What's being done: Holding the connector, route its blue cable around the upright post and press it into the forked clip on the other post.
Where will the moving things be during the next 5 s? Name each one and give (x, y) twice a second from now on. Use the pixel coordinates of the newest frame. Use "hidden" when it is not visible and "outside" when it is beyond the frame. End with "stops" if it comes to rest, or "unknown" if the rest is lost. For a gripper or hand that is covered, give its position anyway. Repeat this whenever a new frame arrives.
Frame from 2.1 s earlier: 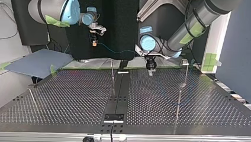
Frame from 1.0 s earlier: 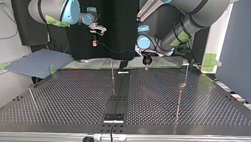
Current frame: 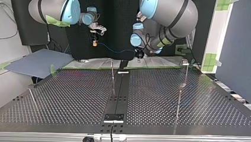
robot's left gripper: (140, 60) (141, 57) (136, 59) (133, 56) (131, 53) (128, 50) (126, 52) (124, 53) (123, 55) (121, 57) (121, 57)
robot's right gripper: (95, 43) (96, 43) (95, 44) (95, 44) (95, 44) (95, 44) (96, 44) (98, 46) (97, 48) (98, 49) (97, 51)

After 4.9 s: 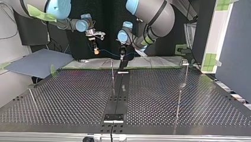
robot's right gripper: (97, 51) (97, 51) (99, 51) (98, 51) (95, 51) (93, 52) (93, 52) (92, 52) (88, 56) stops

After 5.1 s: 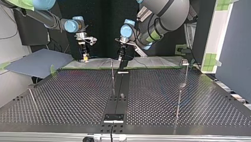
robot's left gripper: (120, 60) (120, 61) (120, 61) (119, 64) (120, 67) (120, 66) (121, 66) (122, 67) (121, 69) (121, 69) (121, 66)
robot's right gripper: (86, 58) (86, 58) (86, 58) (84, 59) (83, 59) (83, 60) (80, 62) (80, 61) (77, 65) stops

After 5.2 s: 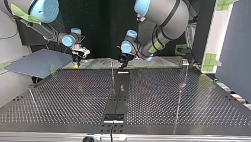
robot's left gripper: (120, 64) (117, 62) (117, 59) (115, 58) (115, 58) (115, 57) (117, 57) (122, 56) (127, 52) (130, 47) (132, 41)

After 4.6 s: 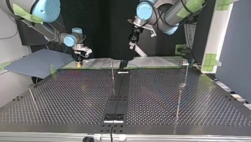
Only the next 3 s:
robot's left gripper: (131, 46) (132, 40) (136, 36) (138, 35) (138, 38) stops
robot's right gripper: (80, 64) (80, 64) (81, 64) (81, 64) (79, 65) (74, 68) (71, 71)

